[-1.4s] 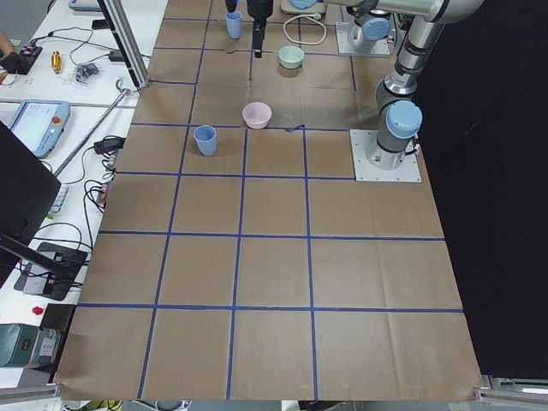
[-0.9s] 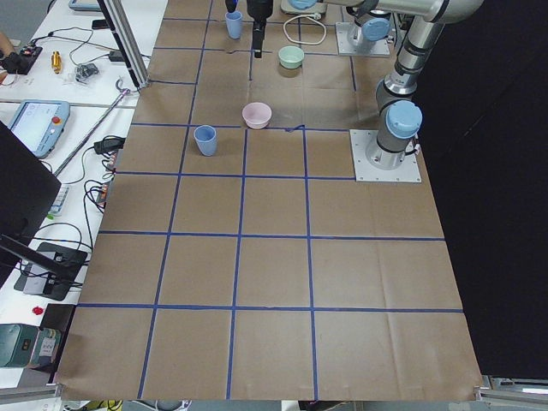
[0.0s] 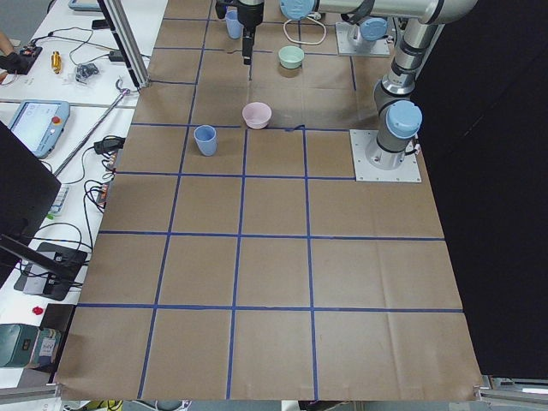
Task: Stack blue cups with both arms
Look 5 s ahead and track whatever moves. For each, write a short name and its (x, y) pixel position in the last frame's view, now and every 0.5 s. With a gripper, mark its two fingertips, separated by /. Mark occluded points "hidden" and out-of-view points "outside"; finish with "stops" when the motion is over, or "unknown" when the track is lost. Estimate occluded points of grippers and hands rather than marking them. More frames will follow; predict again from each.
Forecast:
blue cup: (205, 140) (205, 140) (205, 140) (205, 140) (205, 140) (206, 130) (208, 105) (210, 81) (220, 73) stops
right gripper: (247, 65)/(247, 60) (224, 89)/(224, 83) (206, 111)/(206, 105) (204, 128)/(205, 122) (204, 137)/(204, 132) (206, 126)/(206, 123) (208, 101)/(208, 98) (211, 76)/(211, 73) (220, 67)/(220, 63) (222, 62)/(221, 57) (226, 57)/(225, 51)

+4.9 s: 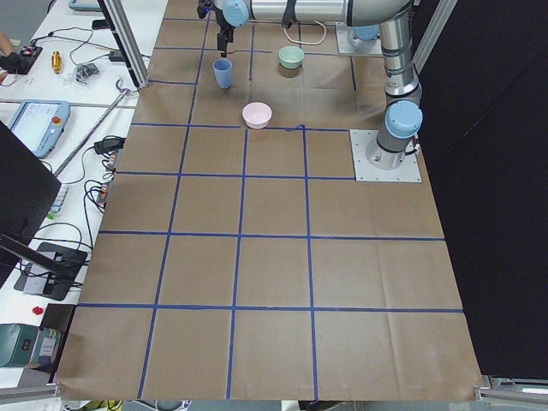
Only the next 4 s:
blue cup: hidden hidden hidden (223, 46) (223, 54) (223, 61) stops
right gripper: (223, 57)/(223, 51) (236, 56)/(235, 51) (245, 60)/(245, 55) (253, 63)/(253, 58) stops
left gripper: outside outside outside (222, 37)/(225, 36) (220, 42)/(224, 41) (218, 47)/(222, 45) (223, 27)/(227, 25) outside outside

